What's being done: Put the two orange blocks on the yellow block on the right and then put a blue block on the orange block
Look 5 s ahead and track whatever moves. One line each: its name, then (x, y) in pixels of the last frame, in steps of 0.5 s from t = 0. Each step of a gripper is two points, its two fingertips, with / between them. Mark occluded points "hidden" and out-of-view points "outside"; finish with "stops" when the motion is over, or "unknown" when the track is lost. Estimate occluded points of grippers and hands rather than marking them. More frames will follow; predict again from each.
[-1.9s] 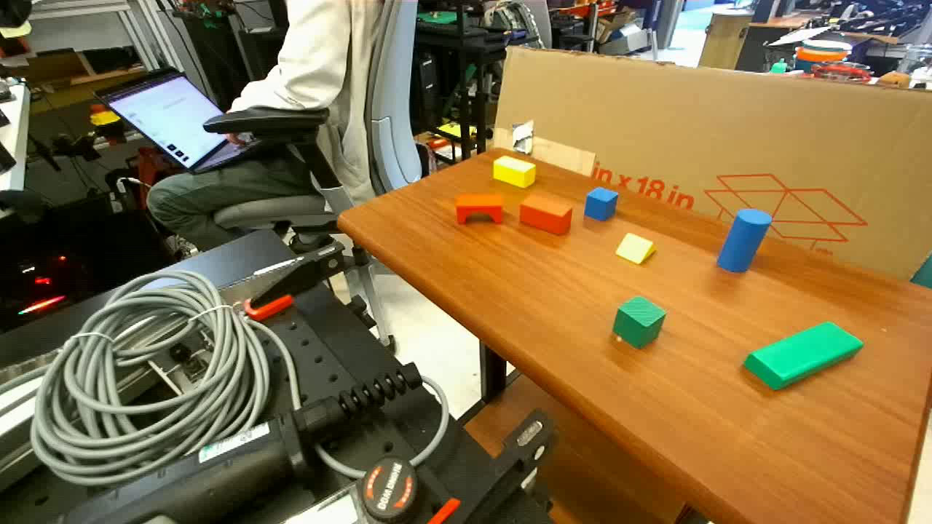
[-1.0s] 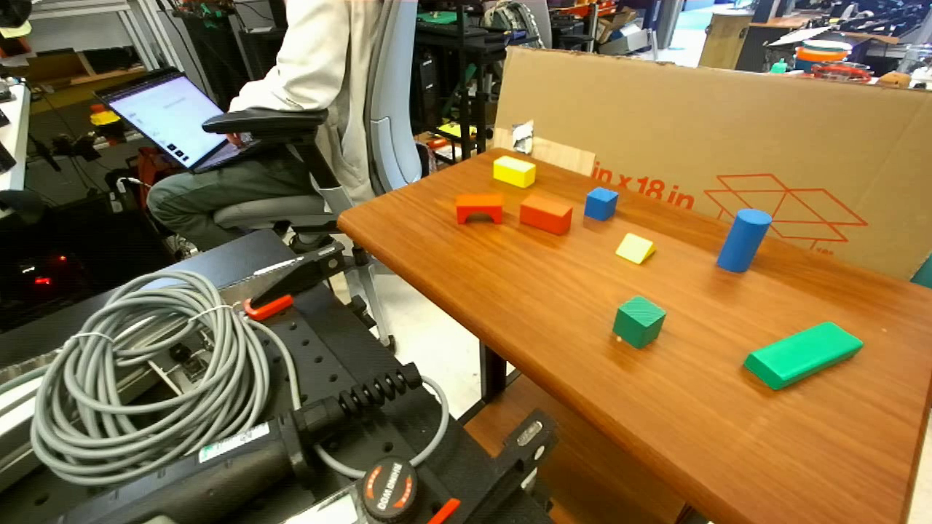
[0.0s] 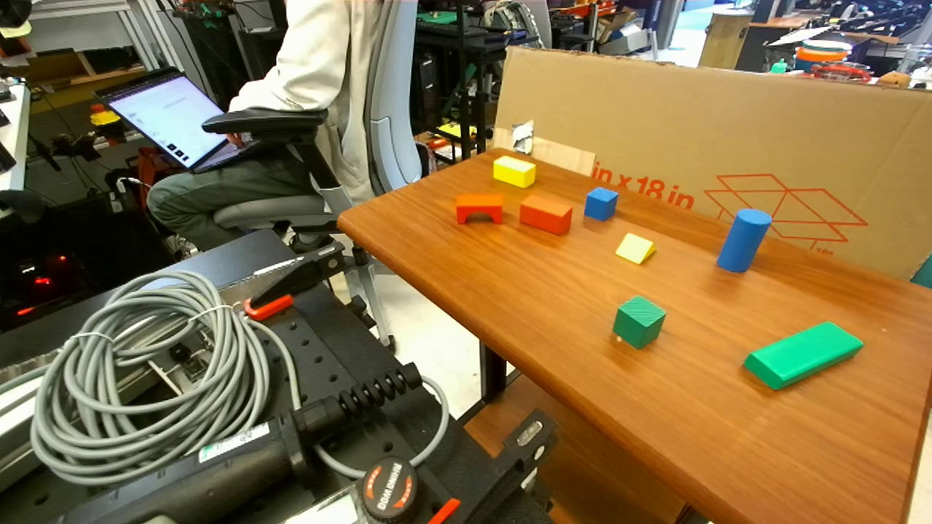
orange arch block: (479, 208) (479, 208) (479, 208) (479, 208) (479, 208) (479, 208) (479, 208) (479, 208) (479, 208) (480, 200) (484, 159)
gripper: outside outside outside outside (541, 80)/(446, 83) (553, 136)/(468, 145) (523, 172)/(450, 182) (515, 189)/(448, 199) (503, 201)/(445, 207) (500, 207)/(456, 208) (487, 171)/(445, 157)

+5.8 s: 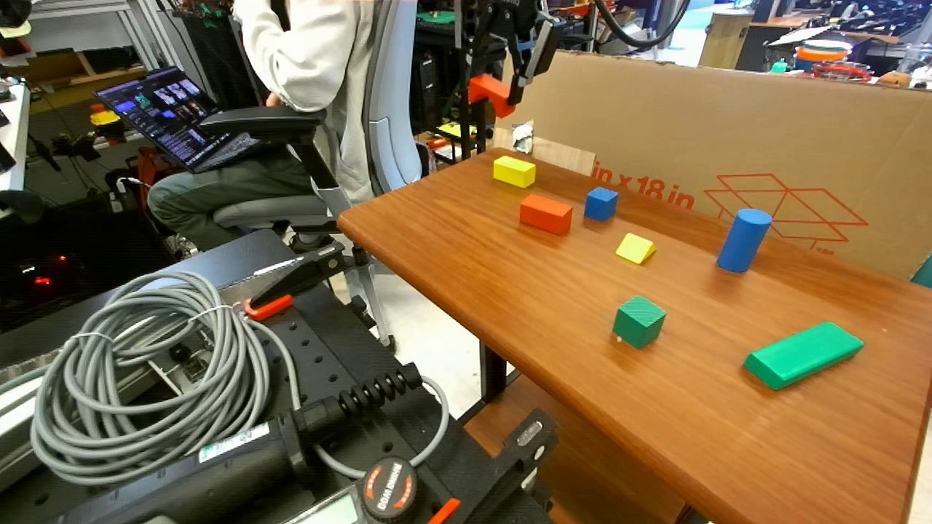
orange arch block: (491, 95) (505, 102) (517, 123) (518, 136) (515, 146) (512, 151) stops
gripper: (512, 104)/(478, 89) (525, 111)/(493, 96) (537, 132)/(506, 120) (534, 144)/(502, 134) (533, 152)/(500, 142) (528, 158)/(496, 148) (528, 157)/(496, 147) (533, 156)/(501, 146) (535, 153)/(490, 140) (526, 152)/(476, 141) (554, 172)/(495, 158)

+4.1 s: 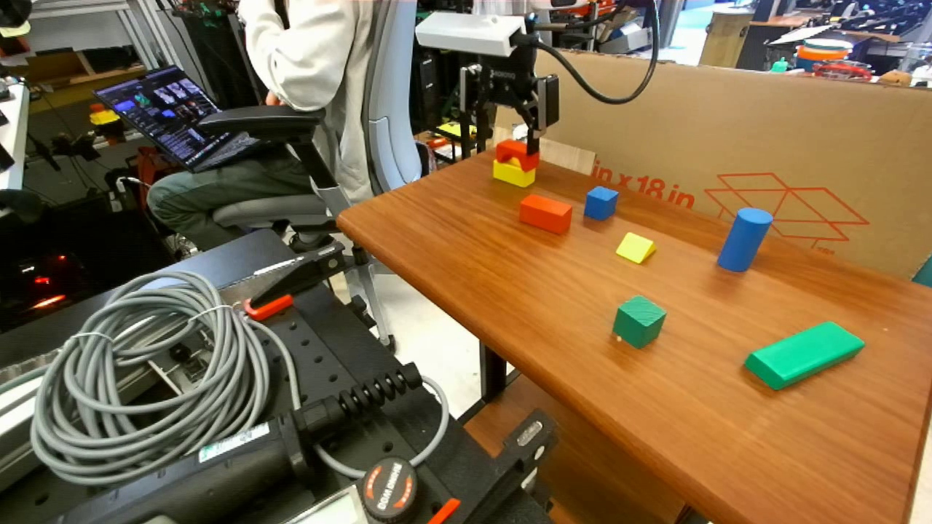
orange rectangular block: (546, 214) (546, 214) (546, 214) (546, 214) (546, 214) (546, 214) (546, 214) (534, 203) (519, 159) (518, 118) (521, 104)
gripper: (529, 154)/(484, 142) (531, 153)/(479, 142) (564, 180)/(503, 165) (570, 196)/(504, 182) (576, 203)/(511, 191) (568, 211)/(508, 195) (569, 218)/(523, 206) (555, 217)/(515, 205) (535, 159)/(497, 145) (537, 114)/(502, 101) (534, 97)/(501, 85)

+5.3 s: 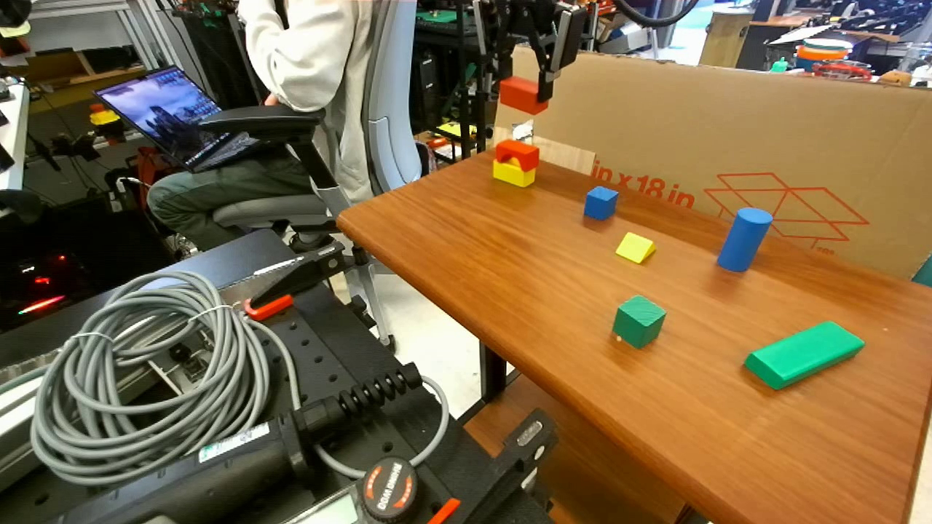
orange rectangular block: (523, 96) (521, 116) (517, 129) (519, 133) stops
gripper: (542, 101)/(507, 91) (540, 121)/(505, 113) (535, 133)/(501, 125) (535, 136)/(502, 128) (543, 135)/(495, 123) (571, 144)/(519, 125) (635, 175)/(566, 149) (640, 187)/(568, 164) (644, 204)/(575, 182) (634, 207)/(574, 183) (628, 212)/(591, 197)

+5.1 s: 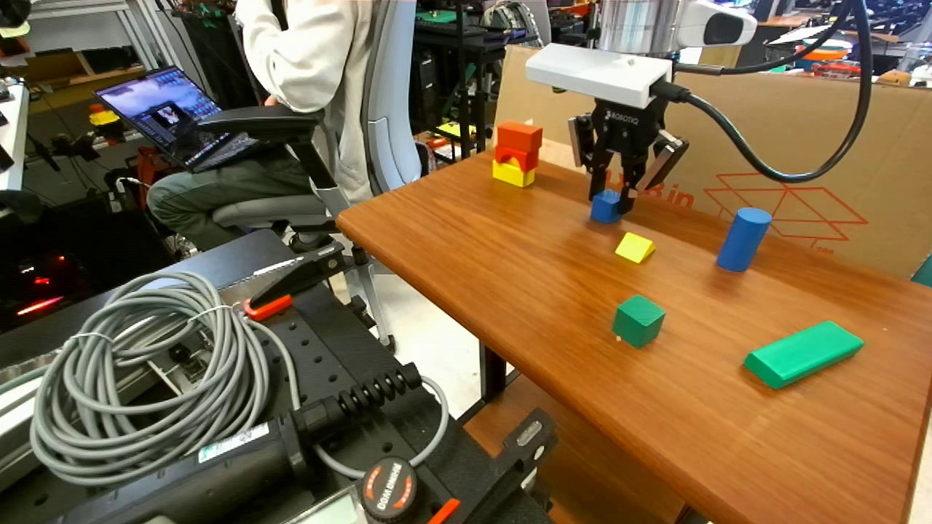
blue cube: (607, 207) (582, 161) (556, 115) (533, 92) (513, 73) (517, 87) (518, 99) (518, 107) (521, 114) stops
gripper: (622, 213)/(595, 201) (606, 193)/(586, 184) (564, 115)/(545, 109) (532, 68)/(513, 64) (521, 73)/(502, 69) (526, 87)/(508, 84) (528, 99)/(509, 96) (528, 106)/(509, 103) (530, 115)/(512, 112) (537, 112)/(497, 106) (509, 100)/(450, 90)

